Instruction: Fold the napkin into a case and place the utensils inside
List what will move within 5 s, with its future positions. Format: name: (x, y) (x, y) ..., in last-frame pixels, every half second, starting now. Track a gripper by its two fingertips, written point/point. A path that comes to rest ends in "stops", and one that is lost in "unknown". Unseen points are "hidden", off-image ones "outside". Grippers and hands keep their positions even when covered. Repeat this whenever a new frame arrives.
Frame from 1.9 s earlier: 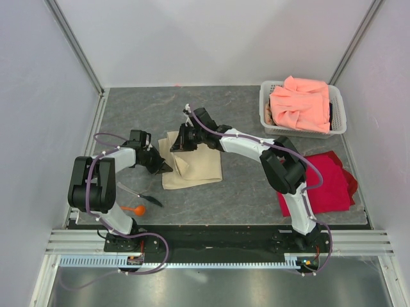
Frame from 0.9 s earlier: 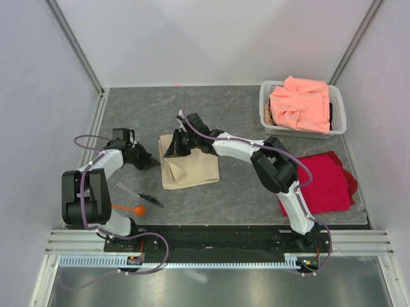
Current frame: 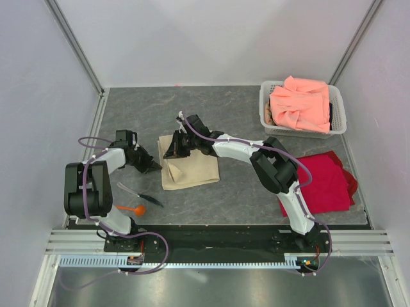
robot's left gripper: (161, 167)/(161, 167) (161, 169)/(161, 169) (160, 169)/(160, 169) (154, 147)/(154, 147) (173, 161)/(173, 161) (169, 169)/(169, 169) (167, 185)/(167, 185) (168, 181)/(168, 181) (168, 185)/(168, 185) (166, 147)/(166, 147) (165, 148)/(165, 148)
robot's right gripper: (165, 157)/(165, 157) (165, 157)/(165, 157) (163, 161)/(163, 161) (161, 166)/(169, 167) (200, 170)/(203, 170) (211, 173)/(213, 173) (219, 175)/(222, 175) (221, 174)/(224, 174) (228, 176)/(229, 176) (214, 165)/(215, 165) (225, 175)/(225, 175)

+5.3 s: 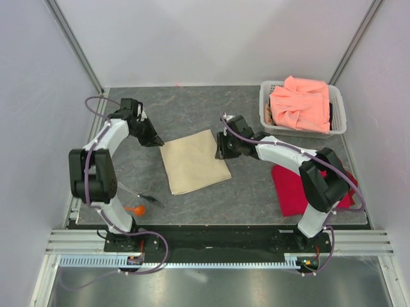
beige cloth napkin: (195, 162) (196, 163) (199, 163) (203, 162) (202, 161) (205, 163) (210, 166) stops
robot's left gripper: (163, 145)/(164, 144) (177, 179)/(177, 179) (186, 185)/(186, 185) (202, 181)/(203, 181) (180, 154)/(180, 154) (175, 168)/(175, 168) (192, 176)/(193, 176) (187, 148)/(187, 148) (185, 153)/(185, 153) stops
robot's right gripper: (217, 157)/(222, 156) (204, 134)/(204, 134) (198, 131)/(199, 131) (213, 128)/(225, 128) (231, 162)/(231, 162) (232, 156)/(232, 156) (224, 138)/(230, 137) (194, 162)/(194, 162) (183, 169)/(183, 169) (182, 180)/(182, 180) (182, 193)/(182, 193)

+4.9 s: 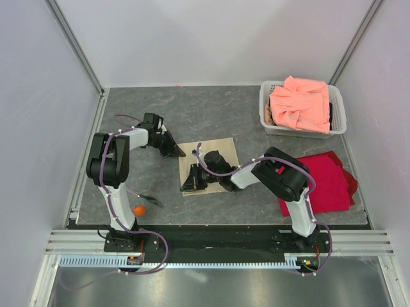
robot's left gripper: (185, 155)/(185, 155) (183, 154)/(184, 154) (193, 181)/(193, 181) (189, 184)/(189, 184) (189, 184)/(189, 184) (189, 184)/(189, 184) (188, 183)/(188, 183) (187, 184)/(187, 184) (186, 186)/(186, 186) (186, 188)/(186, 188) (184, 192)/(184, 192)
robot's right gripper: (181, 190)/(181, 190) (190, 196)/(194, 195) (236, 176)/(244, 178) (244, 183)/(249, 184) (242, 186)/(247, 187) (241, 190)/(244, 191) (240, 189)/(243, 190) (242, 190)/(243, 190) (241, 188)/(241, 188) (228, 171)/(228, 171) (198, 157)/(198, 157)

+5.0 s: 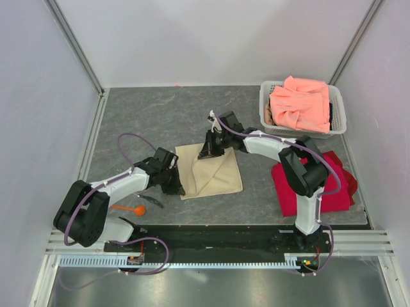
robot's left gripper: (184, 192)/(184, 192) (184, 195)/(184, 195) (183, 197)/(183, 197) (183, 197)/(183, 197) (179, 189)/(181, 188) (189, 182)/(189, 182) (185, 197)/(185, 197) (188, 195)/(188, 195) (196, 190)/(196, 190) (197, 198)/(197, 198) (196, 201)/(196, 201)
robot's right gripper: (200, 157)/(200, 157) (189, 156)/(189, 156) (185, 154)/(185, 154) (182, 153)/(182, 153) (177, 149)/(183, 151) (207, 134)/(209, 134) (219, 144)/(220, 144) (222, 138)/(228, 140) (231, 146)/(231, 146) (229, 151)/(229, 151) (232, 151)/(232, 151)

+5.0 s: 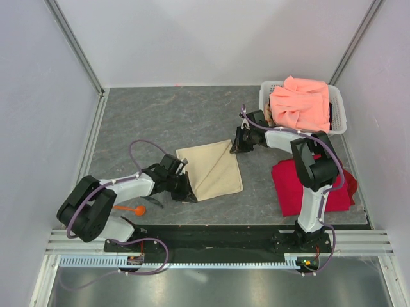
beige cloth napkin: (209, 171) (211, 170) (212, 170) (214, 171) (215, 171) (219, 172) (222, 172) stops
robot's left gripper: (196, 201)/(196, 201) (200, 186)/(200, 186) (200, 175)/(200, 175) (197, 171)/(197, 171) (195, 167)/(195, 167) (188, 165)/(191, 163) (176, 160)/(181, 157) (175, 165)/(180, 162) (175, 165)/(179, 162) (173, 168)/(180, 163) (179, 167)/(187, 159)
robot's right gripper: (232, 151)/(232, 151) (228, 151)/(236, 152) (223, 181)/(230, 179) (229, 184)/(239, 182) (231, 179)/(241, 177) (237, 175)/(250, 171) (204, 183)/(216, 176) (198, 199)/(208, 192) (199, 200)/(206, 196) (202, 196)/(202, 196) (202, 188)/(202, 188)

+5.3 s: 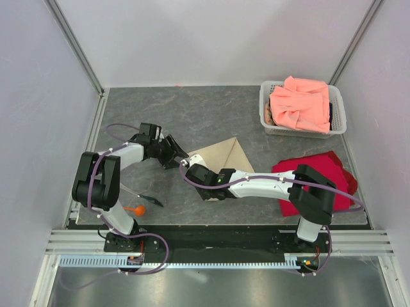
beige cloth napkin: (222, 170) (222, 169) (221, 169) (173, 152) (142, 145) (164, 160) (174, 167) (179, 169) stops
robot's left gripper: (181, 165)/(188, 157) (185, 165)/(192, 158) (189, 158)/(189, 158) (153, 132)/(153, 132) (143, 111)/(143, 111) (188, 140)/(188, 140) (204, 136)/(213, 133) (202, 154)/(211, 153) (199, 178)/(209, 180) (196, 188)/(207, 191) (194, 193)/(204, 197)
robot's right gripper: (204, 190)/(204, 190) (203, 188)/(203, 188) (202, 187)/(202, 187) (159, 170)/(159, 170) (130, 157)/(130, 157) (182, 183)/(182, 183) (199, 196)/(206, 196) (219, 171)/(228, 173) (217, 161)/(219, 161) (217, 159)/(218, 159) (217, 157)/(217, 157)

